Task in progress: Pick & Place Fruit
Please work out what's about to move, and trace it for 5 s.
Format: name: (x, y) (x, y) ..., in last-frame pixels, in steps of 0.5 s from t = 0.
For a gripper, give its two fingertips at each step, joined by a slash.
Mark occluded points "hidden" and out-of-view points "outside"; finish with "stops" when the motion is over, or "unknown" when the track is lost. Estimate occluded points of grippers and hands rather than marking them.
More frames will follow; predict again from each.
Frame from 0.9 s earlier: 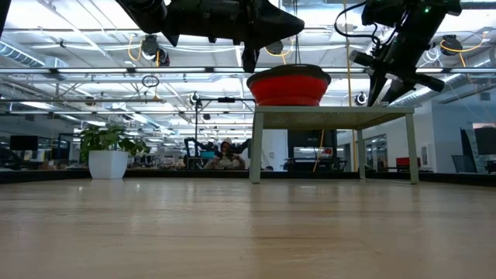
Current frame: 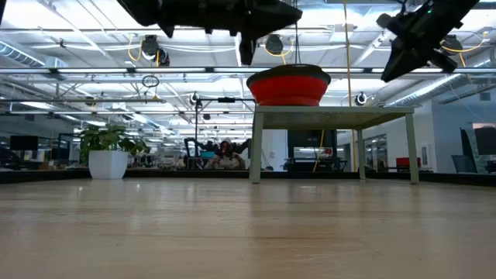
robot's left gripper: (300, 18)/(301, 15) (294, 3)/(294, 2) (285, 11)/(285, 10) (229, 22)/(229, 21) (191, 45)/(191, 45) (186, 45)/(186, 44) (161, 62)/(161, 61) (153, 72)/(153, 72) (155, 75)/(155, 75) (152, 70)/(152, 70) (148, 82)/(148, 82)
robot's right gripper: (382, 82)/(384, 83) (392, 57)/(392, 57) (401, 46)/(401, 46) (404, 44)/(404, 44) (405, 42)/(405, 42) (387, 58)/(387, 58) (383, 72)/(383, 72) (380, 70)/(380, 70) (370, 77)/(370, 77) (389, 77)/(389, 77) (391, 85)/(391, 85)

